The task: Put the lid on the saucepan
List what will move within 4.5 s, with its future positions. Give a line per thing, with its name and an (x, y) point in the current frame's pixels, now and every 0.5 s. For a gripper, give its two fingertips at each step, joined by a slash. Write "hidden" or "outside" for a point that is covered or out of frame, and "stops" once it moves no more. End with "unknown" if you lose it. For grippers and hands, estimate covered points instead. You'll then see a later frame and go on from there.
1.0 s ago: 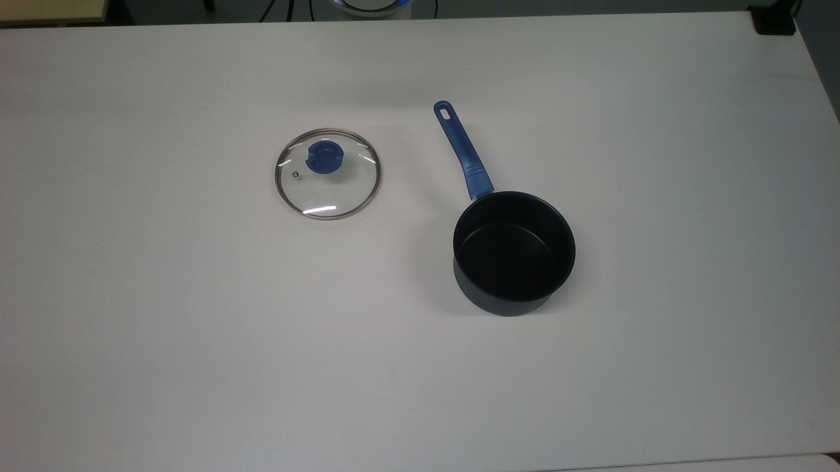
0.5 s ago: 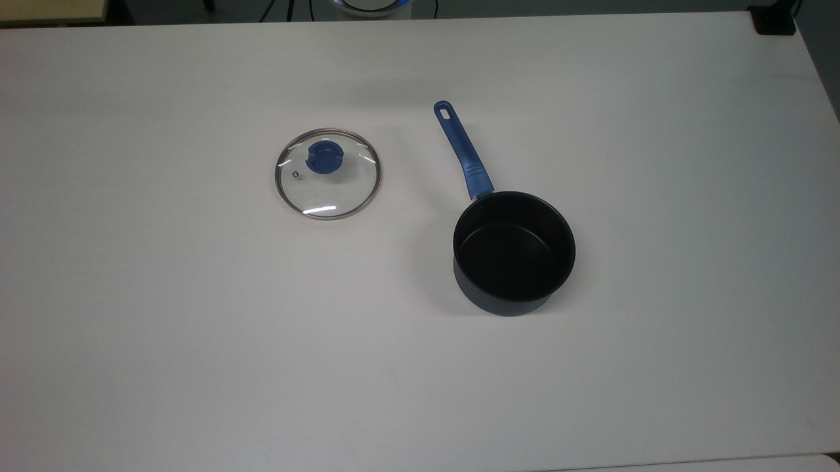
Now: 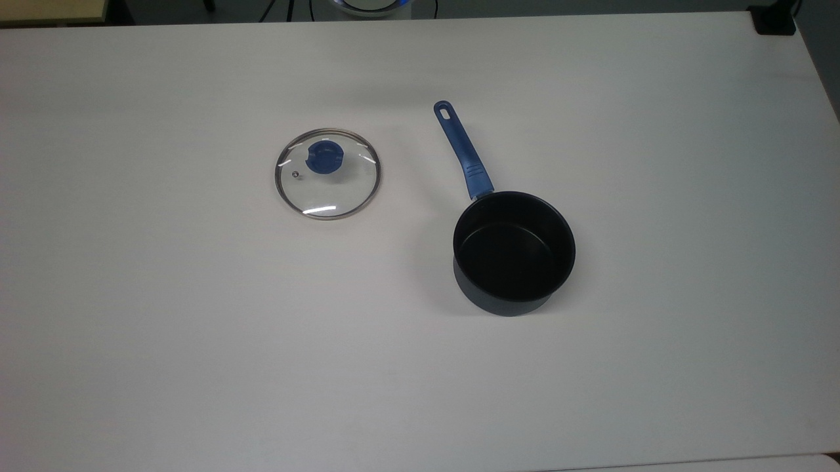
glass lid with blue knob: (328, 173) (328, 173) (328, 173) (328, 173) (335, 175) (379, 180) (506, 233) (517, 237) stops
gripper: outside (253, 56)/(320, 60) (285, 136)/(341, 148) (306, 156)/(352, 165) (310, 161)/(344, 168) (351, 154)/(393, 164) (486, 215)/(525, 228) (497, 221)/(538, 235) (476, 216)/(538, 238) (334, 56)/(403, 85)

